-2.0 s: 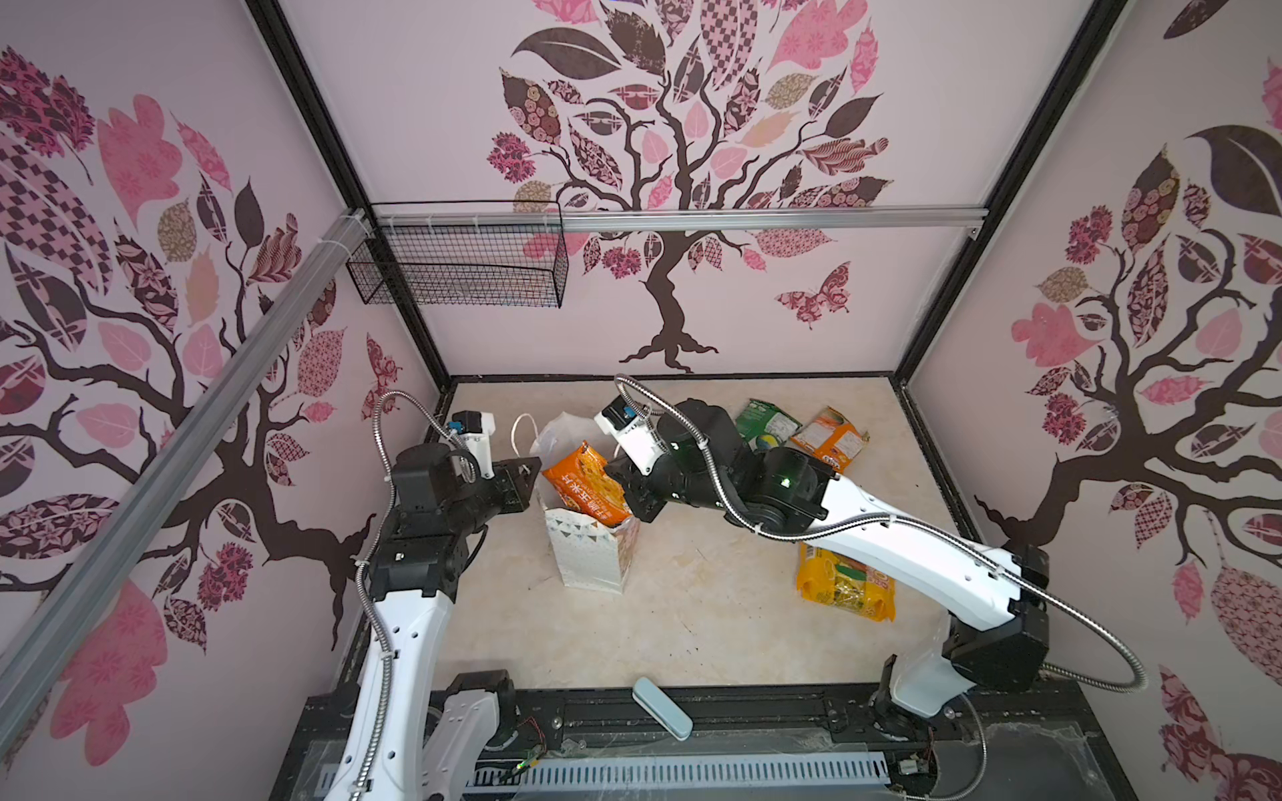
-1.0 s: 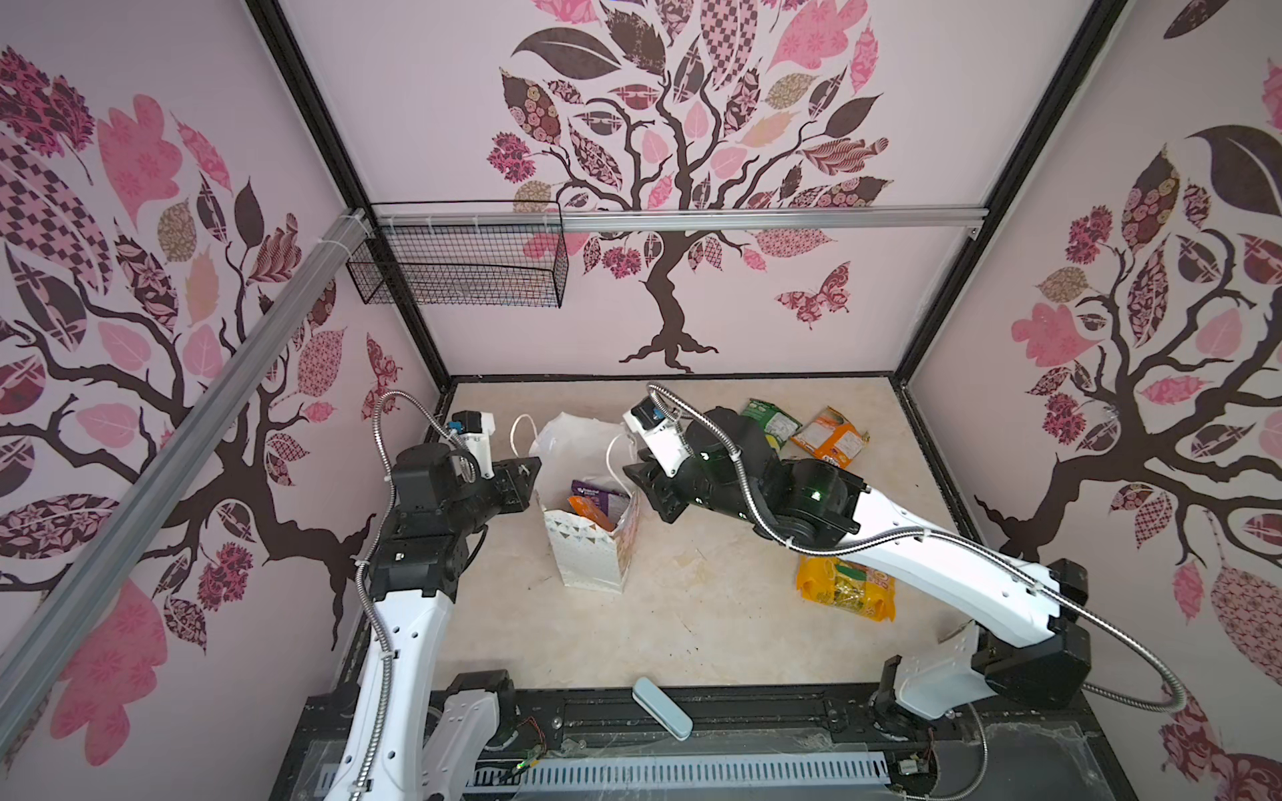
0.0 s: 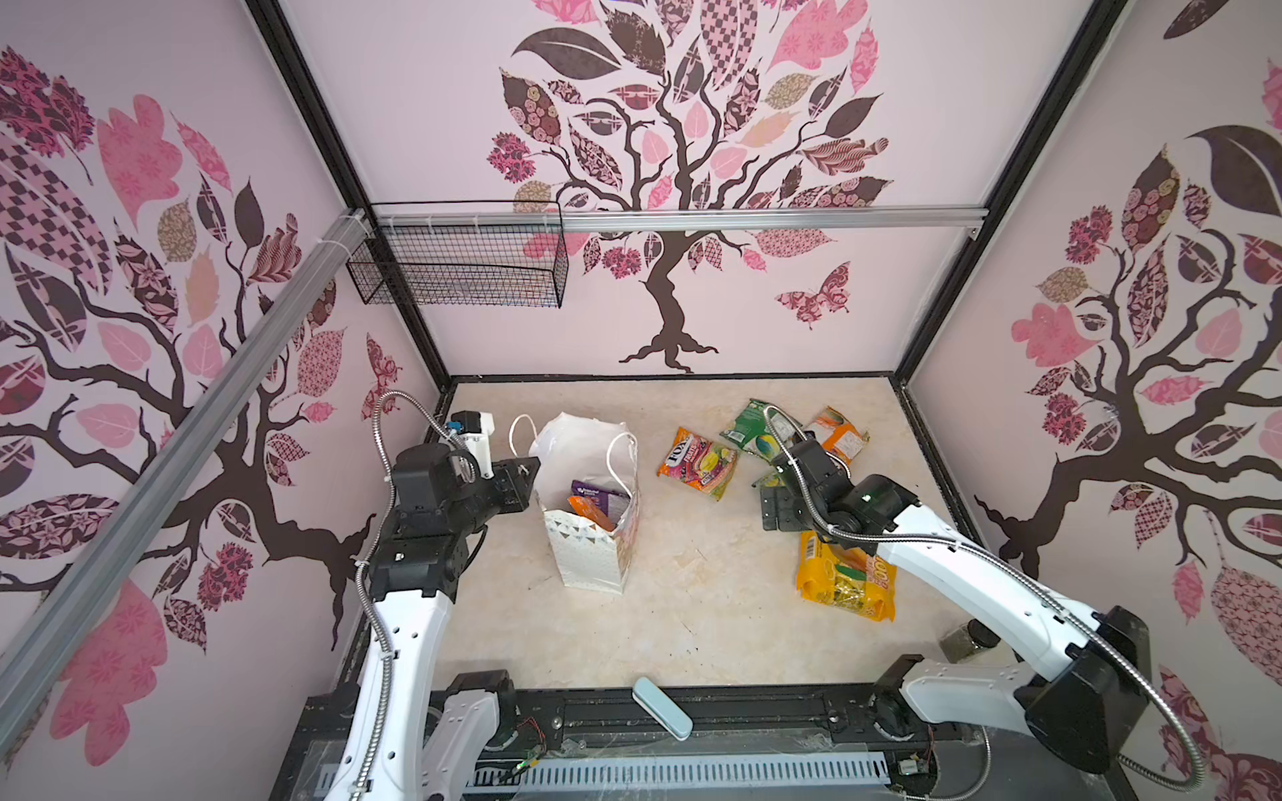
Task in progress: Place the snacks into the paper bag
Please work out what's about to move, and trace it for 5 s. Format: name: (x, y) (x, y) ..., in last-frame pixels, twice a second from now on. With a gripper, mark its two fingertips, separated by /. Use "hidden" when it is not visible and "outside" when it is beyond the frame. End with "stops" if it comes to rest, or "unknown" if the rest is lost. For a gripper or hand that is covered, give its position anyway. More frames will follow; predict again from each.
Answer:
yellow snack bag: (845, 575) (845, 575) (845, 575) (845, 575) (845, 575) (845, 575) (847, 578) (847, 579) (827, 572) (791, 557) (733, 498)
right gripper: (763, 507)/(775, 491) (783, 529)/(797, 511) (783, 552)/(799, 532) (780, 556)/(794, 536) (777, 555)/(788, 534) (773, 555)/(781, 533) (785, 572)/(793, 547) (793, 575)/(798, 557) (783, 560)/(787, 550) (763, 538)/(767, 530) (740, 490)/(744, 483)

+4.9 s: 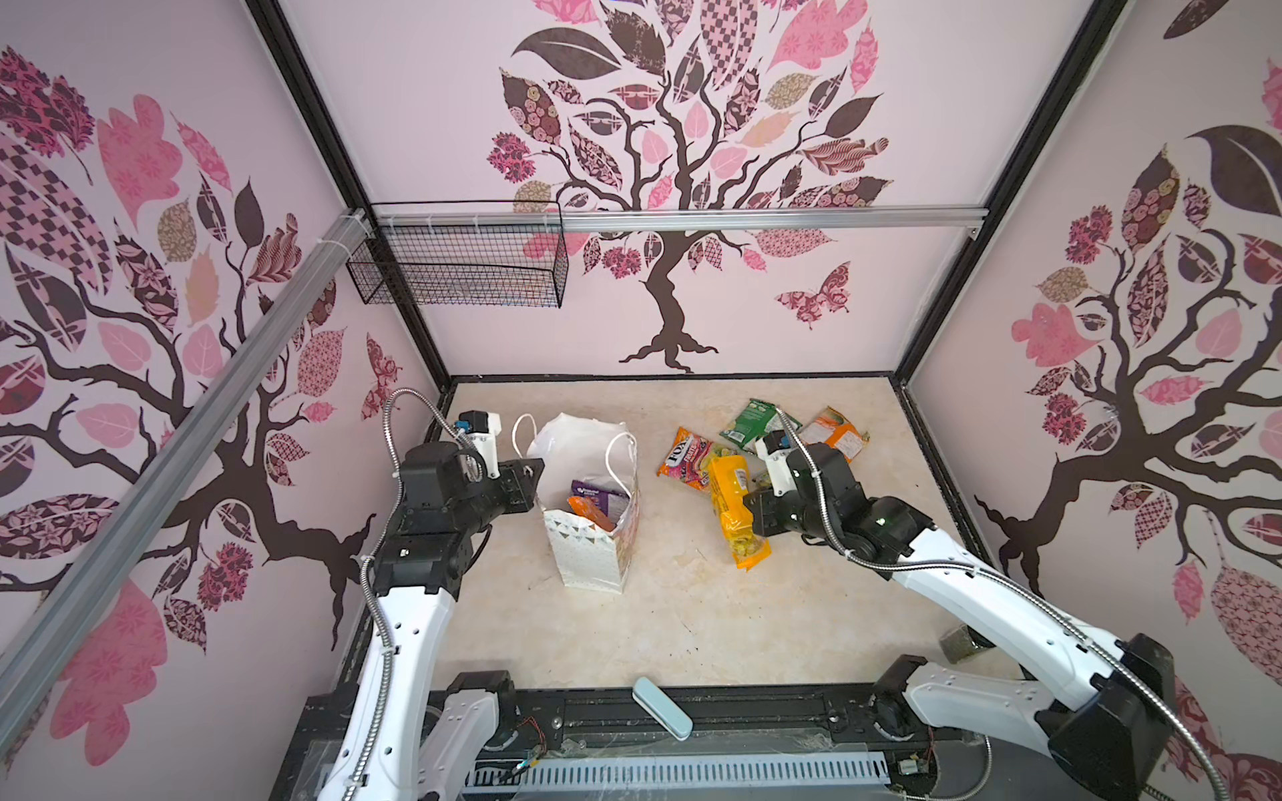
yellow snack bag: (735, 509) (725, 455) (693, 413) (648, 408) (604, 403) (596, 418) (597, 437) (599, 457) (600, 470) (600, 482) (601, 495)
right gripper: (743, 503)/(747, 495) (725, 441)/(729, 435) (697, 394)/(701, 386) (648, 386)/(652, 379) (599, 378)/(603, 372) (592, 394)/(597, 388) (596, 415)/(601, 409) (600, 436)/(606, 430) (610, 433)/(620, 423) (620, 423)/(637, 409) (631, 413)/(653, 394)

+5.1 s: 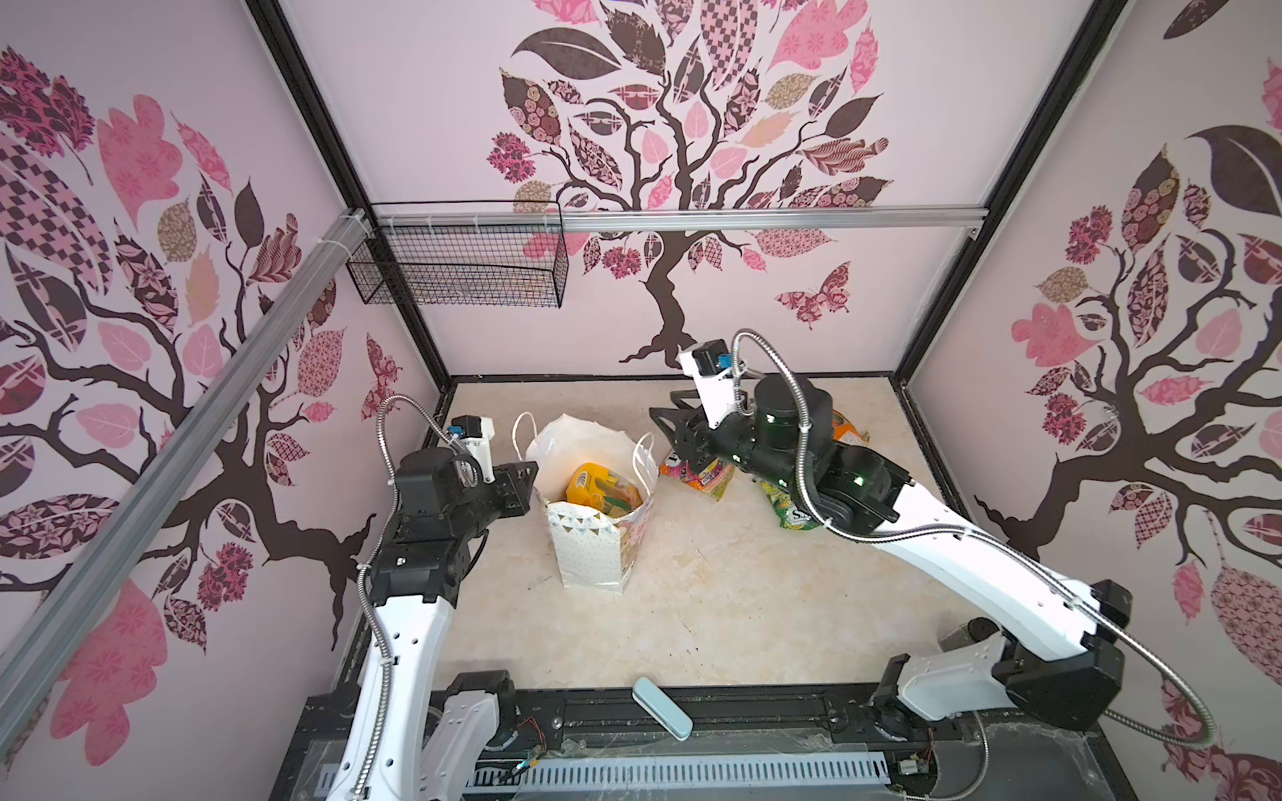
green Fox's candy bag: (795, 497) (795, 497) (795, 497) (795, 497) (795, 497) (795, 497) (795, 497) (795, 497) (793, 495) (785, 495) (765, 479)
right gripper: (649, 411)/(673, 394) (730, 415)/(745, 407) (746, 469)/(759, 455) (740, 487)/(756, 471) (739, 494)/(758, 478) (741, 494)/(759, 479) (746, 492)/(759, 480) (751, 491)/(759, 481) (754, 481)/(762, 472) (761, 465)/(769, 457) (759, 449)/(765, 441)

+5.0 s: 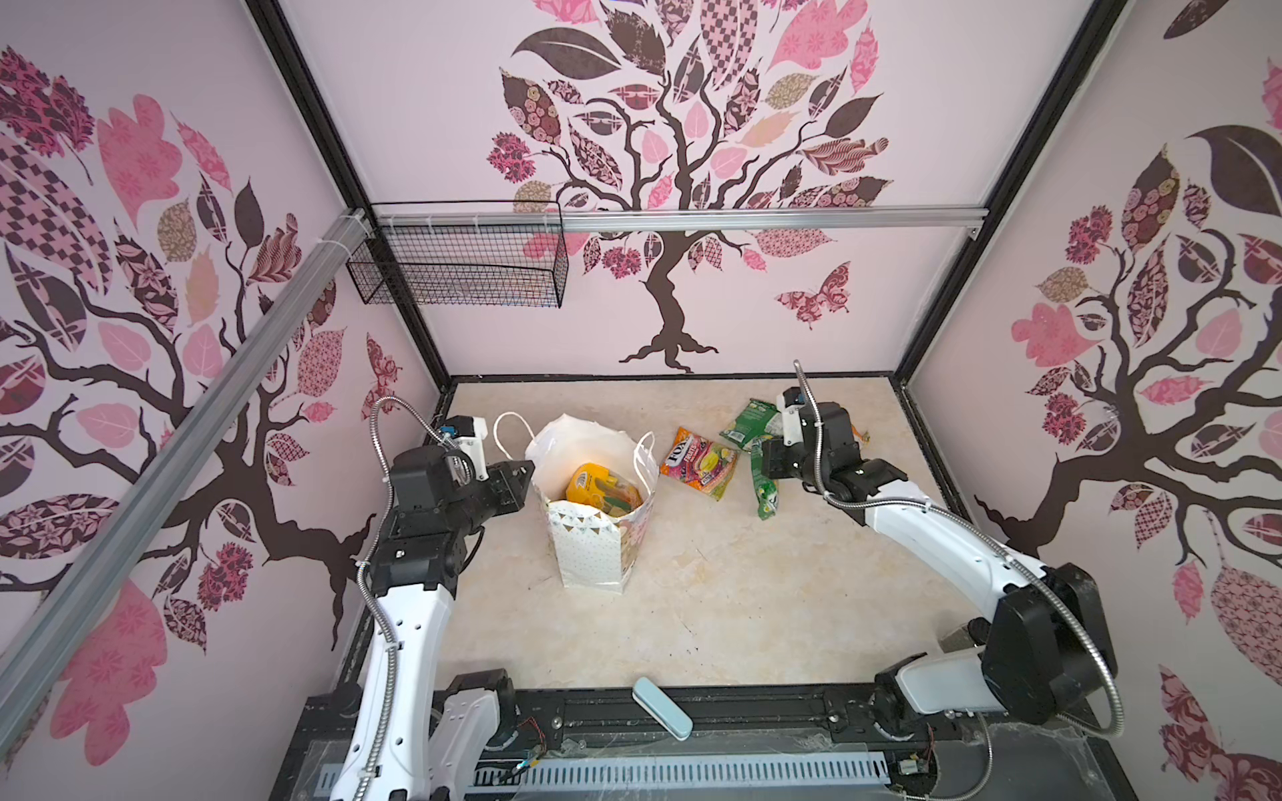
green Fox's candy bag: (765, 479) (753, 455) (732, 415) (693, 378) (652, 372) (613, 409) (599, 461) (597, 476) (596, 491) stops
right gripper: (759, 449)/(765, 441) (751, 429)/(757, 423) (736, 382)/(742, 376) (697, 345)/(703, 339) (653, 339)/(659, 333) (611, 371)/(617, 365) (584, 424)/(591, 419) (578, 442)/(590, 440) (573, 459)/(589, 462) (567, 461)/(589, 467) (590, 438)/(611, 443)

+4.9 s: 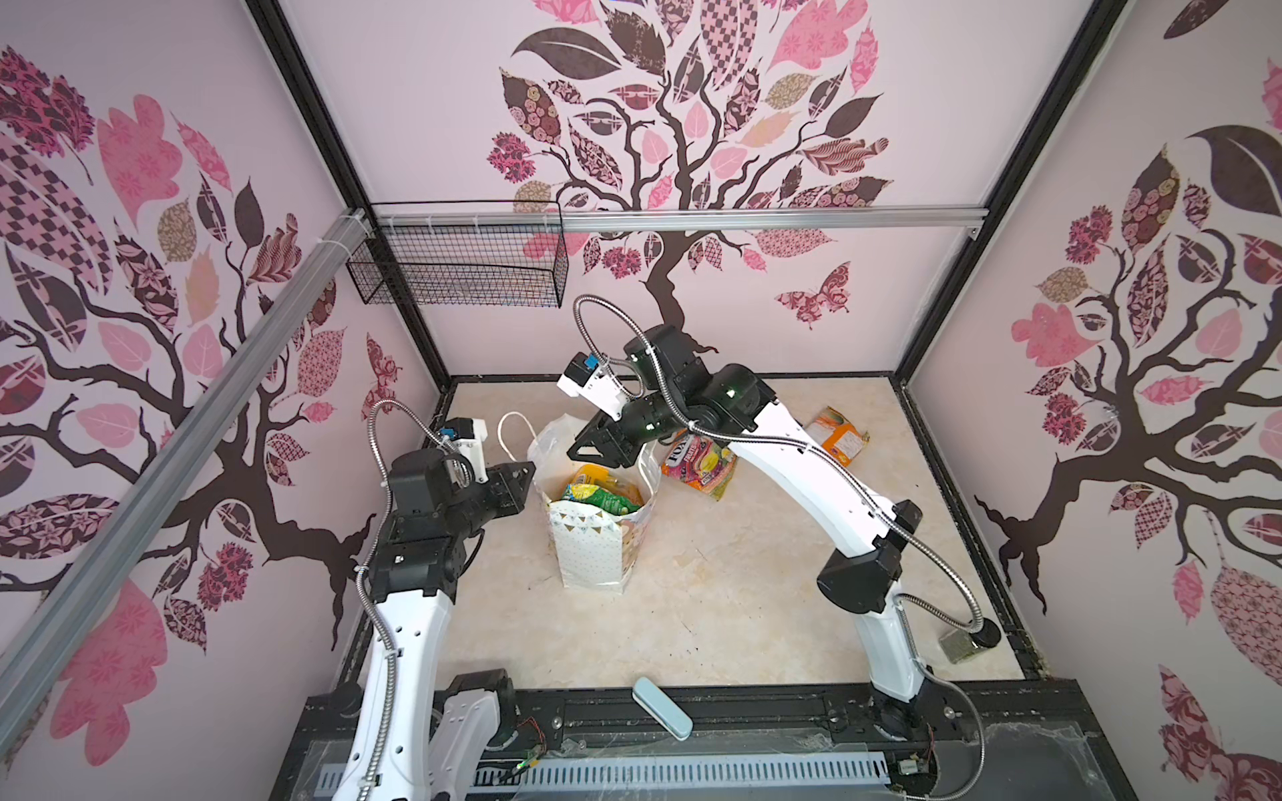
right gripper: (567, 453)/(589, 461) (682, 379)/(701, 370) (714, 414)/(729, 400) (725, 469)/(737, 455) (701, 499)/(719, 483) (697, 491)/(715, 475) (702, 487)/(719, 471) stops

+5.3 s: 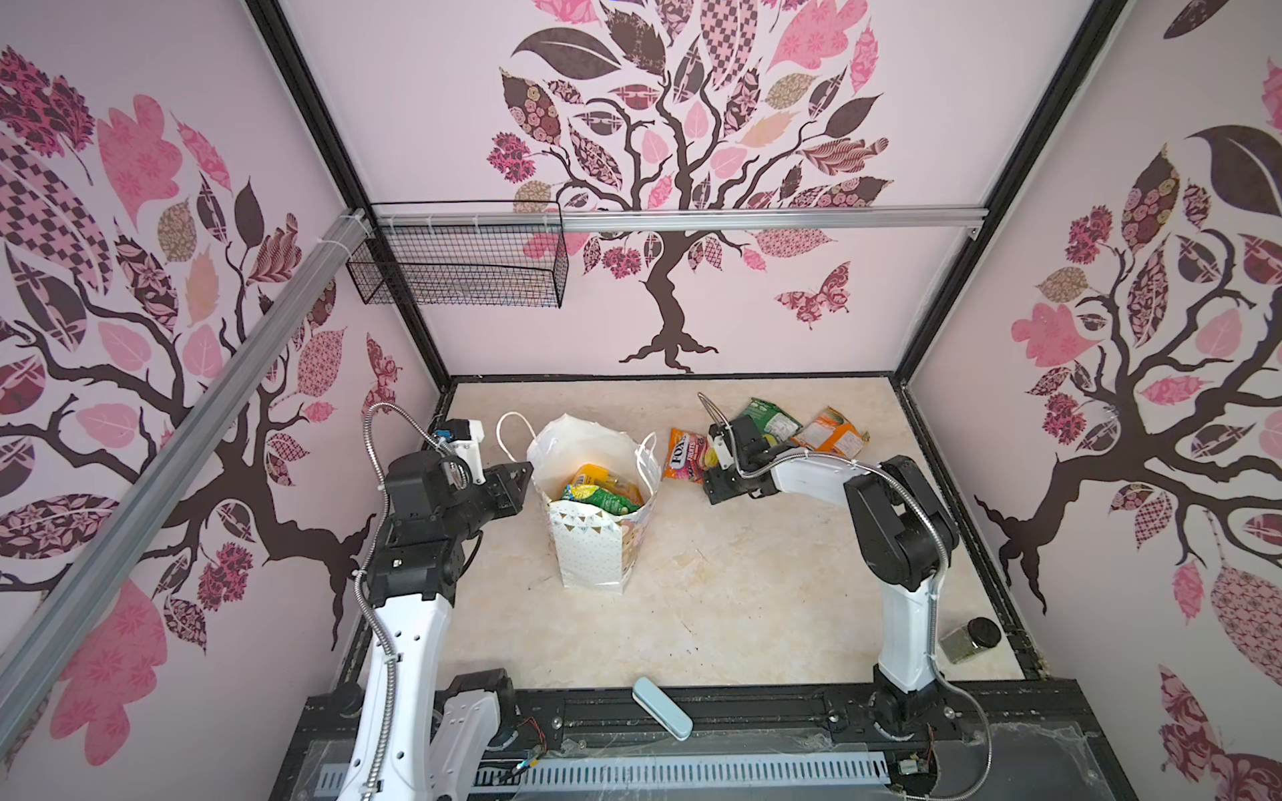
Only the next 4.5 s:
pink and orange Fox's candy bag: (697, 457) (699, 456) (701, 455) (710, 431) (713, 412) (712, 394) (694, 378) (653, 380) (605, 416) (574, 459)
right gripper: (709, 479)/(719, 469) (712, 475)/(720, 466) (715, 471)/(721, 463) (723, 448)/(729, 440) (728, 431)/(734, 423) (726, 417)/(732, 410) (708, 405)/(714, 398) (669, 408)/(675, 402) (627, 442)/(633, 436) (596, 477)/(602, 471)

